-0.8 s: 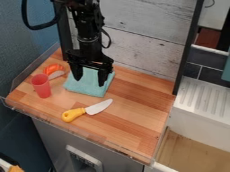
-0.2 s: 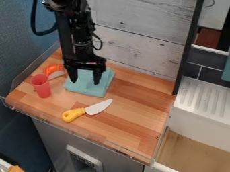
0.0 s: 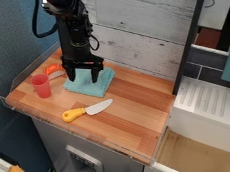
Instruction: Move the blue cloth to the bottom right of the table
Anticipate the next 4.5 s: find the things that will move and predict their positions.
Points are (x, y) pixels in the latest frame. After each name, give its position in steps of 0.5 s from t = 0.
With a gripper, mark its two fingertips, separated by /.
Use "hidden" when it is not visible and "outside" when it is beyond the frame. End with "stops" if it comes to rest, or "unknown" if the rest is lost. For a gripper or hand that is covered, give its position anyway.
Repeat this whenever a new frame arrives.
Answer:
blue cloth: (90, 81) (90, 81) (91, 80) (109, 87) (131, 95) (130, 110) (129, 126) (127, 131) (123, 128) (121, 126)
black robot gripper: (72, 81)/(94, 83) (75, 82)/(96, 82) (77, 82)/(97, 81) (95, 87)/(115, 87) (116, 92)/(137, 95) (113, 109)/(135, 114) (110, 126)/(133, 133) (108, 126)/(131, 133) (105, 115)/(129, 121) (102, 105)/(128, 111)

